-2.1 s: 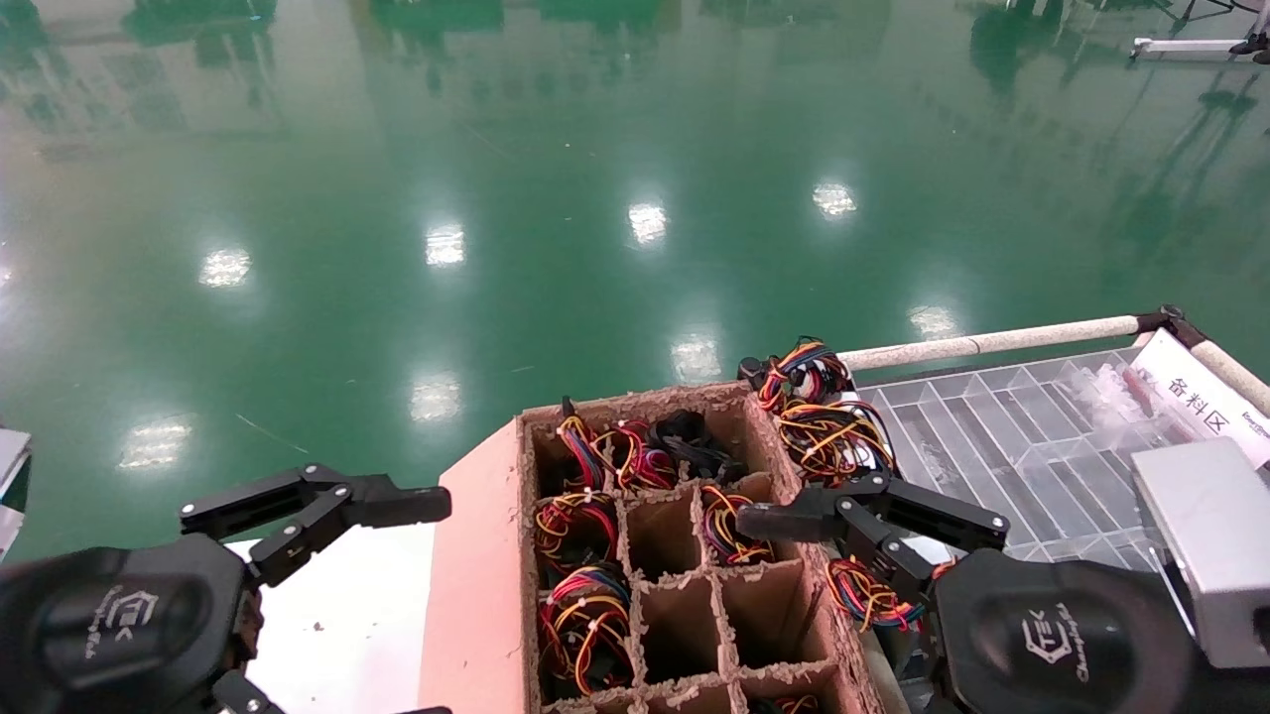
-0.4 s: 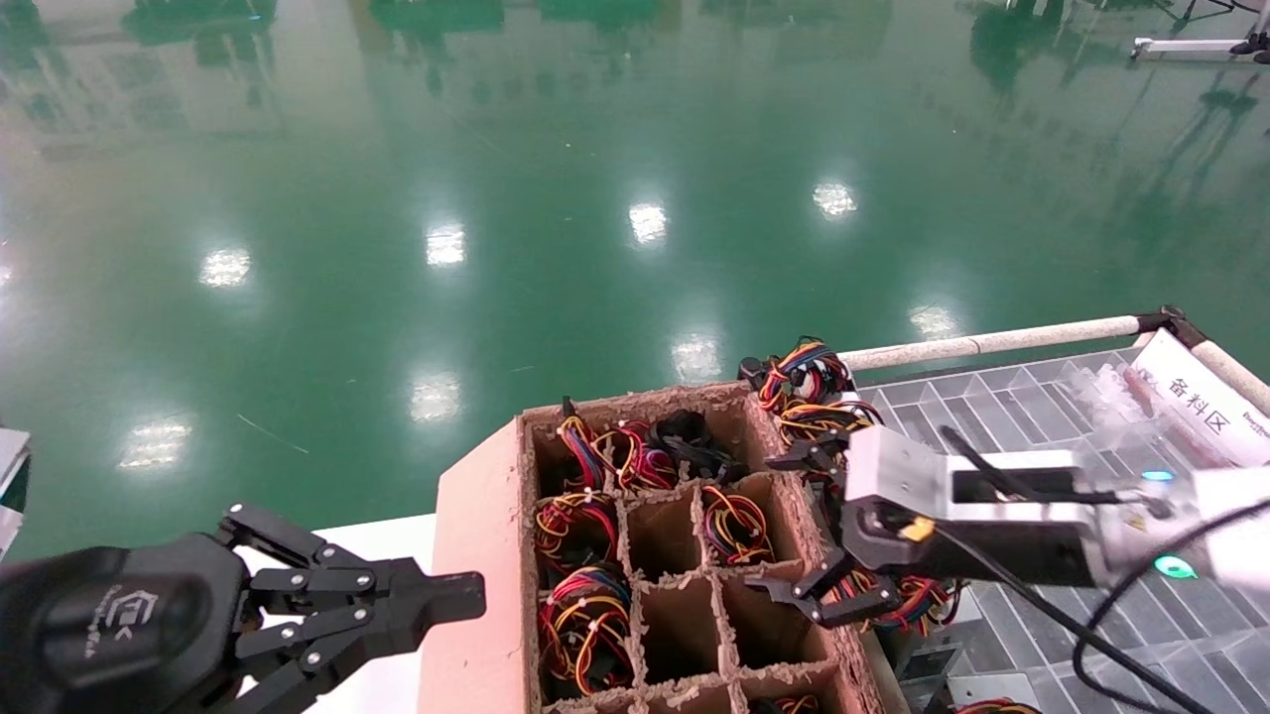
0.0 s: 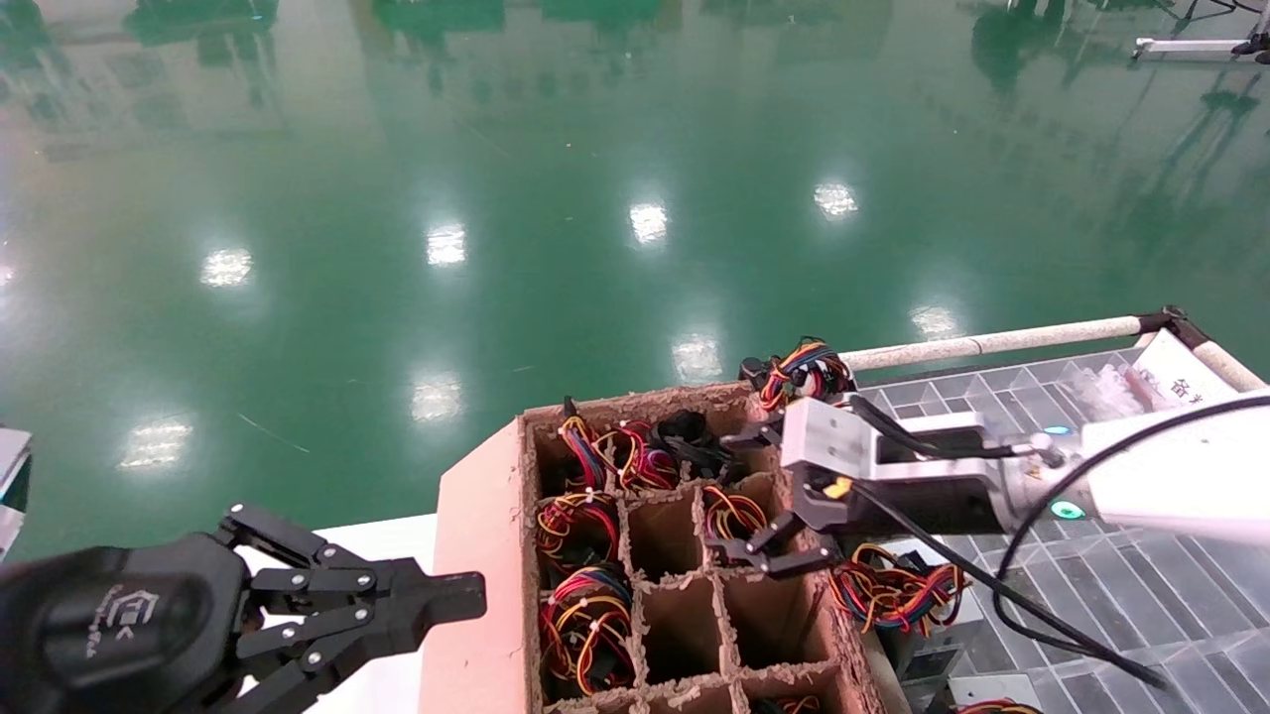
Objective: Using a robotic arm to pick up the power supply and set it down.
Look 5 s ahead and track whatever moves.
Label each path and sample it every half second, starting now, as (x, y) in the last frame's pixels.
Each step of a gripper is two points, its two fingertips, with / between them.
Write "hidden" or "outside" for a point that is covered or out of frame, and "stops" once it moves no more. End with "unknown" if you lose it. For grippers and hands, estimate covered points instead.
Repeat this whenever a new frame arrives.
grey power supply with black cables: (708, 476) (708, 476) (708, 476) (711, 465) (747, 380) (804, 250) (900, 245) (1005, 272) (1041, 299) (974, 328) (915, 352)
robot's left gripper: (483, 592)/(483, 581) (483, 592)/(483, 581) (483, 592)/(483, 581) (482, 601)/(482, 573) (475, 641)/(473, 541) (453, 693)/(454, 509) (441, 712)/(444, 498) stops
robot's right gripper: (715, 536)/(725, 457) (687, 497)/(694, 446) (695, 469)/(699, 451) (700, 444)/(701, 439) (729, 313)/(731, 308) (831, 62)/(834, 55) outside (1112, 69)/(1118, 65) (1089, 148)/(1095, 145) (1006, 197)/(1010, 194) (944, 220)/(948, 218)

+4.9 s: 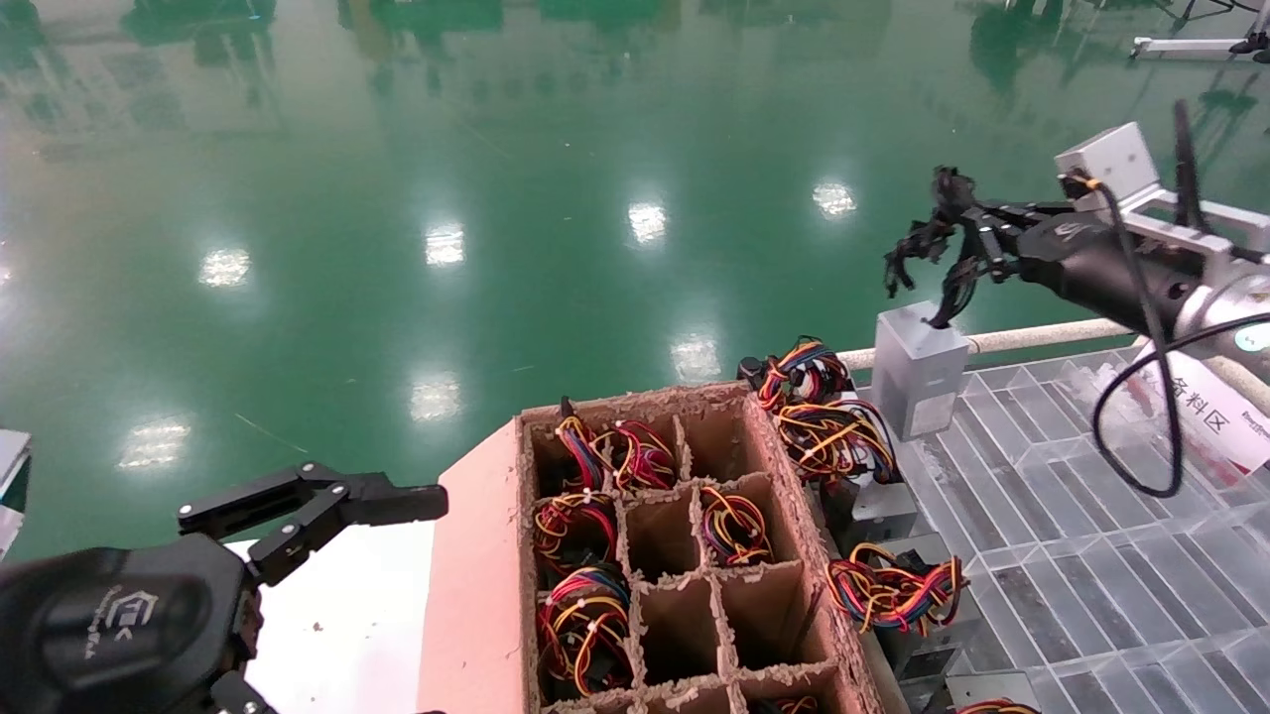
grey power supply with black cables: (921, 351) (890, 357) (871, 355) (871, 371) (885, 353) (897, 376) (907, 396) (908, 400) (909, 405) (902, 403) (896, 404)
robot's right gripper: (956, 217)/(960, 214) (915, 225)/(918, 223) (899, 229)/(903, 227) (925, 240)/(929, 240) (916, 212)/(919, 211) (925, 243)/(929, 243) (970, 262)/(973, 262) (980, 260)/(983, 260) (969, 265)/(973, 265) (945, 263)/(948, 263) (944, 280)/(948, 280)

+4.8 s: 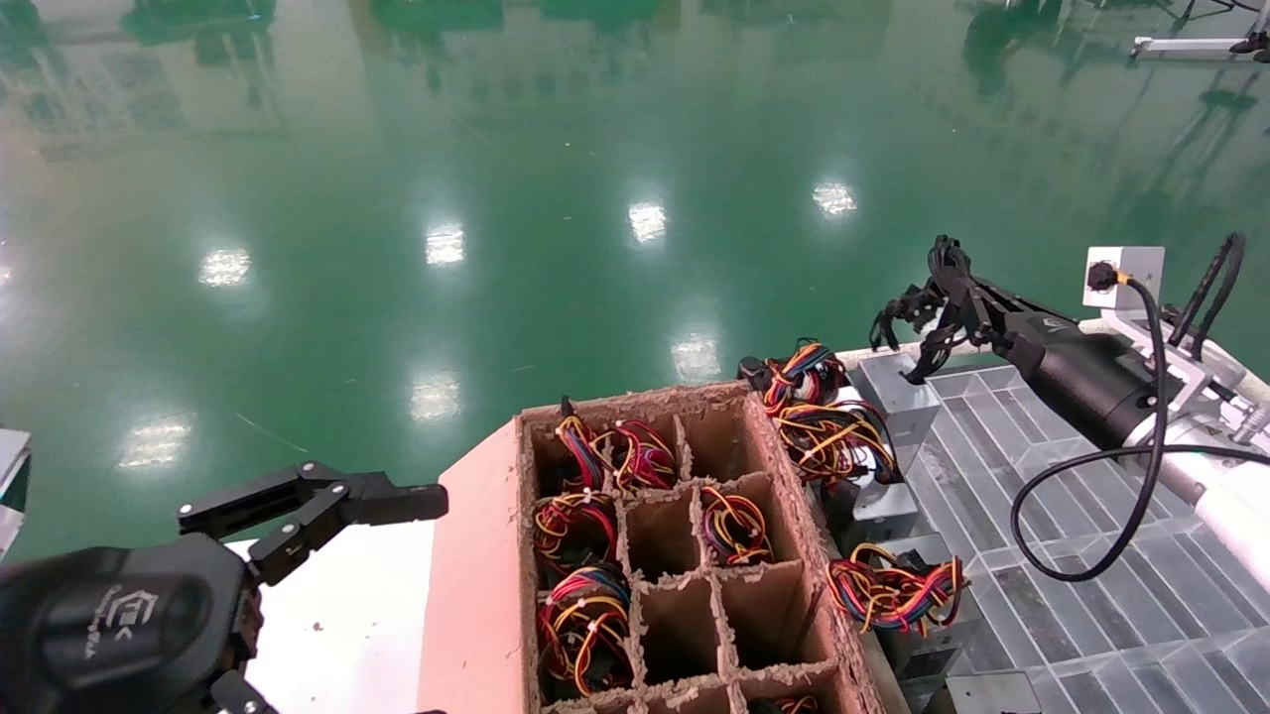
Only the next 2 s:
robot's right gripper: (943, 276)/(946, 275) (941, 281)/(950, 280) (936, 267)/(965, 263) (920, 235)/(974, 217) (868, 273)/(924, 224)

